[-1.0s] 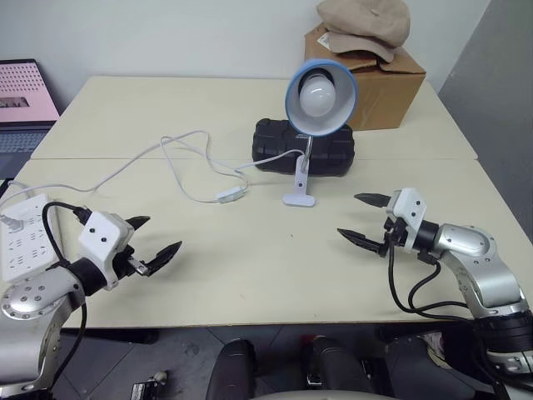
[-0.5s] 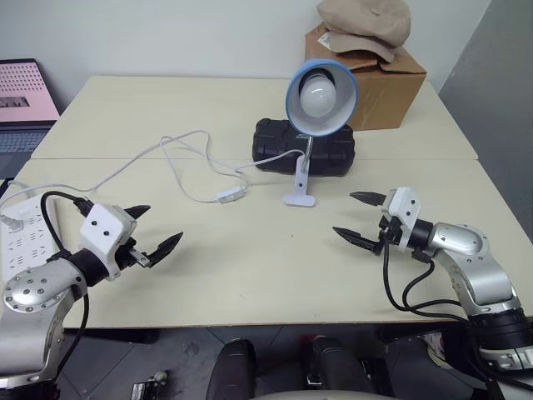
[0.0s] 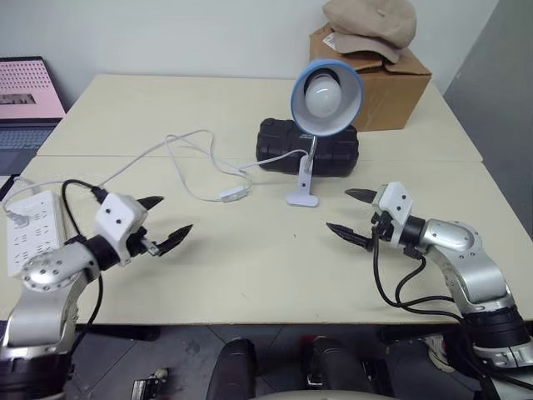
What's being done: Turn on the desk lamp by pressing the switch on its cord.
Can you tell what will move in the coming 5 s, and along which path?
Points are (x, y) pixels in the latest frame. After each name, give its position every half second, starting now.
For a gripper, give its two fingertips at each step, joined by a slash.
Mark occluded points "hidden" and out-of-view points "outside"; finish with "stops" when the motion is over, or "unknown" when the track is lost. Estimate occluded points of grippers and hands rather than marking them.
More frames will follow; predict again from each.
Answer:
white inline cord switch: (232, 194) (232, 194) (237, 197) (242, 200) (255, 215) (270, 230) (272, 232) (272, 232) (272, 232) (268, 231) (266, 230)
left gripper: (164, 198)/(193, 224) (207, 184)/(227, 208) (219, 189)/(234, 209) (228, 197)/(238, 211) (244, 213)/(249, 224) (259, 227)/(263, 239) (260, 228)/(263, 240) (261, 228)/(264, 240) (261, 228)/(264, 239) (258, 227)/(260, 237) (252, 218)/(255, 235)
right gripper: (344, 192)/(326, 223) (333, 194)/(312, 226) (331, 196)/(311, 229) (330, 197)/(311, 233) (312, 208)/(301, 250) (273, 216)/(269, 257) (274, 215)/(270, 253) (273, 217)/(269, 248) (271, 220)/(268, 243) (290, 213)/(284, 249) (317, 214)/(306, 251)

